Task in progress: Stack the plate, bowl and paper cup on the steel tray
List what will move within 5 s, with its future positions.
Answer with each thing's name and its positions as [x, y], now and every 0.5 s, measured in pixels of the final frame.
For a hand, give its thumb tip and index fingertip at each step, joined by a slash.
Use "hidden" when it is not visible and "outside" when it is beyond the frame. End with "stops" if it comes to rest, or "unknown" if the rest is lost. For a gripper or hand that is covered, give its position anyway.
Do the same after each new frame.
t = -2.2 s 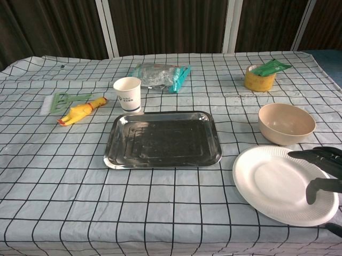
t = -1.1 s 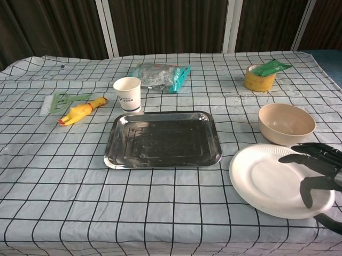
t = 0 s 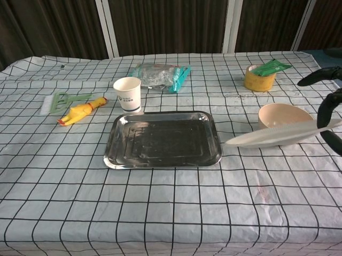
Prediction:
white paper plate: [283, 134] [219, 97] [170, 113] [157, 123] [161, 132] [162, 135] [159, 137] [157, 139] stops
right robot hand: [321, 131]/[321, 127] [244, 91]/[244, 86] [186, 106]/[185, 103] [171, 122]/[171, 119] [177, 138]/[177, 135] [181, 149]/[172, 138] [180, 152]/[155, 121] [181, 156]/[147, 116] [184, 159]/[145, 115] [203, 144]/[163, 95] [261, 133]/[221, 82]

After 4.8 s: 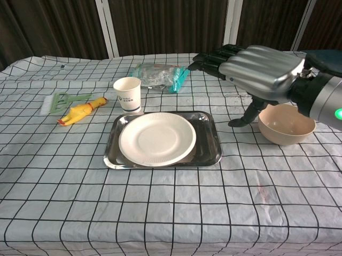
beige bowl: [286, 124] [286, 124] [286, 124] [286, 123] [277, 114] [229, 96] [169, 106] [156, 123] stops
right robot hand: [229, 124]/[188, 68] [310, 147]/[271, 103] [317, 148]/[298, 127] [305, 139]/[301, 131] [290, 125]/[287, 116] [243, 106]/[239, 97] [182, 116]/[178, 107] [168, 133]/[161, 124] [204, 119]/[197, 106] [294, 76]/[300, 60] outside

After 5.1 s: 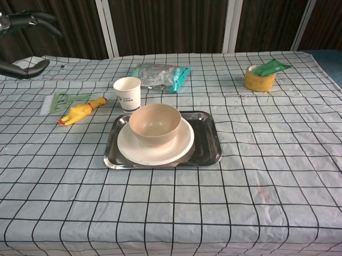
white paper cup: [128, 94] [128, 94] [128, 94] [128, 94] [128, 94] [128, 94] [128, 95] [126, 87] [123, 73] [129, 79] [143, 102]
left robot hand: [49, 61]/[61, 36] [95, 70]/[102, 57] [115, 78]/[120, 66] [117, 92]/[122, 81] [120, 96]/[123, 89] [121, 96]/[123, 91] [121, 95]/[123, 91] [117, 85]/[119, 81] [111, 69]/[113, 65] [114, 76]/[117, 71] [129, 98]/[132, 94]

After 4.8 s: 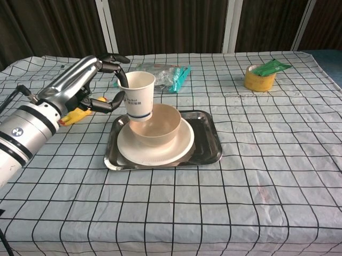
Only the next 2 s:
white paper cup: [138, 95] [150, 111] [154, 118] stops
left robot hand: [123, 92]/[127, 88] [137, 108]/[140, 103] [146, 123]/[152, 110] [89, 115]/[97, 65] outside

